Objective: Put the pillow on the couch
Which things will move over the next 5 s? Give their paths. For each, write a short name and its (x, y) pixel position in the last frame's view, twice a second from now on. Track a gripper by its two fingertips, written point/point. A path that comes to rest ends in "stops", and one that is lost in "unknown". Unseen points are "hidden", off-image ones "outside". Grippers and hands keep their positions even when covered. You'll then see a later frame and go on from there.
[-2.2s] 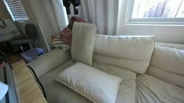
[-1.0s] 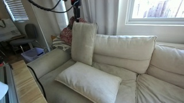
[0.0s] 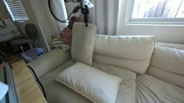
cream throw pillow: (83, 43) (84, 43) (83, 44) (83, 44) (84, 43) (84, 43) (84, 43) (83, 43) (82, 43) (80, 41) (77, 37)
gripper: (87, 26)/(88, 23) (89, 28)/(90, 25) (89, 31)/(90, 29) (89, 31)/(89, 31) (89, 28)/(89, 26) (89, 23)/(90, 20) (89, 28)/(91, 25) (89, 32)/(90, 30) (88, 29)/(88, 29) (85, 26)/(84, 25) (81, 19)/(79, 19)

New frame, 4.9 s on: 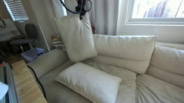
cream throw pillow: (77, 37) (74, 37) (67, 35) (57, 34) (61, 41) (70, 46) (80, 53) (83, 59) (85, 63) (85, 65) (87, 65)
gripper: (81, 20)/(79, 19) (80, 21)/(79, 20) (71, 13)/(69, 12) (62, 10)/(60, 8) (70, 18)/(68, 17) (84, 26)/(81, 25) (100, 33)/(97, 33) (107, 43)/(104, 43) (107, 52)/(105, 52) (108, 55)/(104, 53) (111, 53)/(105, 50)

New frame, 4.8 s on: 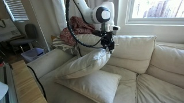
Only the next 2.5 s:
cream throw pillow: (86, 64) (89, 66) (94, 78) stops
gripper: (110, 54)/(105, 51) (113, 50)/(107, 47) (114, 39)/(108, 37) (105, 20)/(99, 19) outside outside

